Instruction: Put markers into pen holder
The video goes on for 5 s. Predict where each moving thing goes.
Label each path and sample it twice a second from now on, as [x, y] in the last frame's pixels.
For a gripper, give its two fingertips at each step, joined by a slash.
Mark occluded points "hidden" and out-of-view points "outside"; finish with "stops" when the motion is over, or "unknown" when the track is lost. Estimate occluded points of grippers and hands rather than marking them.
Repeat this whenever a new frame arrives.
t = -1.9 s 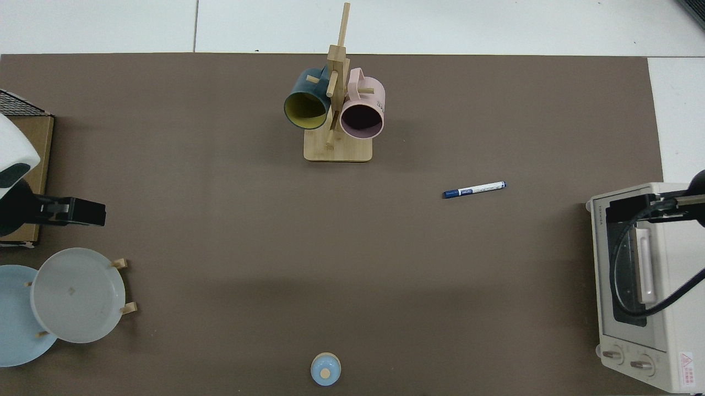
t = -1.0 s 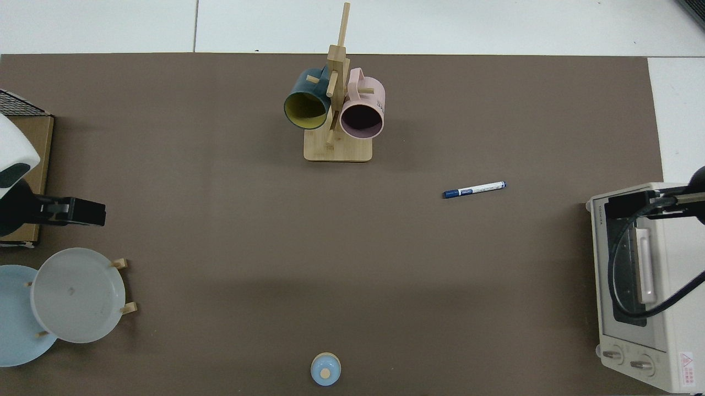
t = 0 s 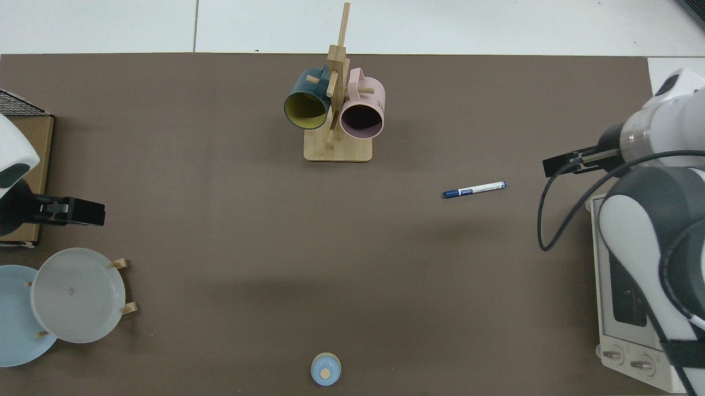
white marker with blue cap: [475, 190] [475, 190] [475, 190] [475, 190] [473, 186] [470, 180] [435, 167] [414, 185] [354, 219] [307, 245] [286, 259]
robot's left gripper: [98, 219]/[34, 216] [103, 219]/[39, 215] [129, 218]/[71, 209] [150, 229]/[103, 203] [223, 251]/[184, 212] [247, 281]/[203, 246] [240, 285]/[205, 240] [221, 267]/[202, 215] [223, 263]/[212, 208] [223, 262]/[217, 205] [241, 267]/[238, 210]
robot's right gripper: [599, 162]/[548, 172] [539, 153]/[511, 184] [498, 172]/[491, 208] [496, 166]/[492, 202] [492, 171]/[489, 199] [486, 182]/[485, 189] [448, 172]/[447, 179] [428, 184]/[428, 192] [372, 223]/[373, 232] [333, 244]/[332, 253] [313, 262]/[311, 271]

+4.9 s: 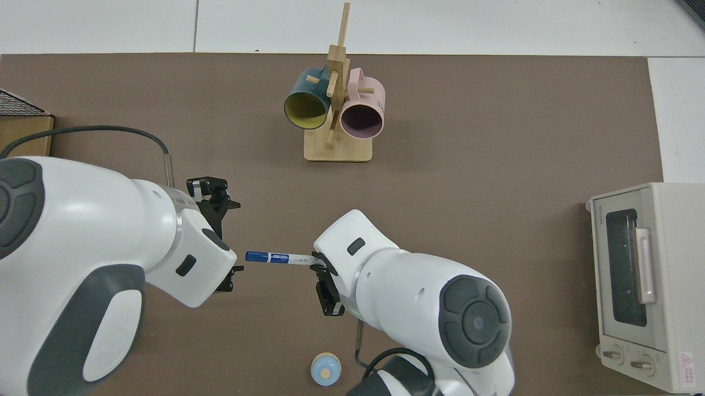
white marker with blue cap: [287, 259] [279, 262] [280, 260] [281, 259] [281, 258] [284, 256] [284, 256] [278, 255] [211, 251] [82, 243] hidden
robot's left gripper: [238, 266]/[235, 209] [242, 269]/[240, 216] [245, 267]/[244, 230] [241, 261]/[240, 235] [241, 260]/[243, 237] [245, 257]/[249, 241] [246, 254]/[249, 243] [244, 254]/[247, 243] [179, 252]/[182, 241] [11, 237]/[15, 226] outside
robot's right gripper: [316, 258]/[315, 267] [308, 262]/[307, 271] [309, 262]/[307, 271] [309, 260]/[308, 269] [309, 259]/[308, 269] [311, 258]/[309, 267] [311, 257]/[309, 267] [313, 243]/[305, 290] [329, 245]/[319, 297] [379, 250]/[360, 303] [513, 215]/[477, 260]

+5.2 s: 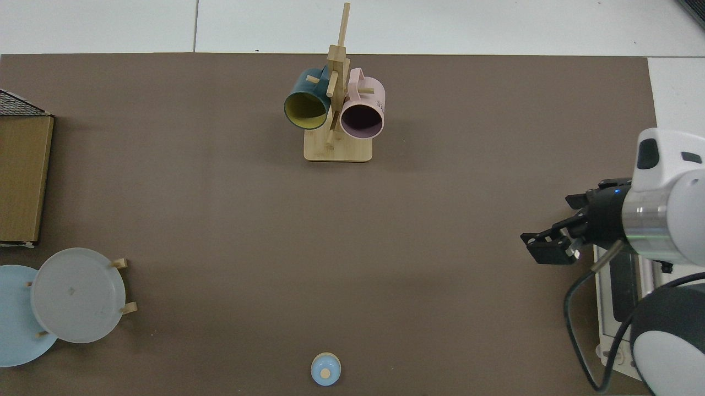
robot's left gripper: outside outside outside outside outside outside outside [52, 206]/[58, 151] [123, 221]/[93, 178] [137, 218]/[91, 190] [132, 204]/[76, 193]
robot's right gripper: [564, 207]/[521, 242] [653, 232]/[595, 244] [668, 231]/[609, 242] stops

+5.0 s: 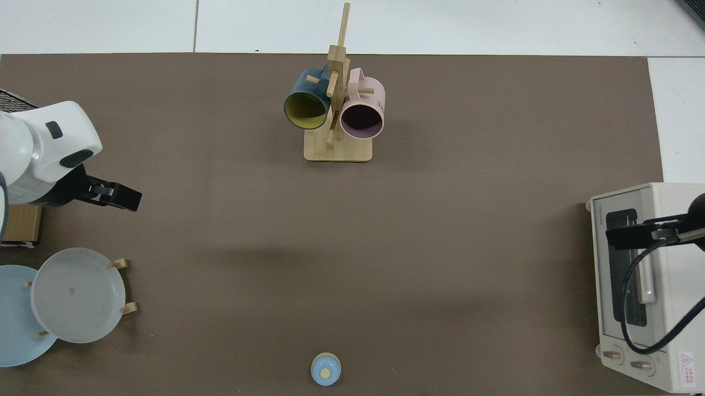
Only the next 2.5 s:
robot's left gripper: [133, 205]/[77, 193] [121, 202]/[61, 192] [114, 191]/[53, 181] [98, 183]/[35, 175] [90, 183]/[24, 177] [98, 190]/[29, 192]

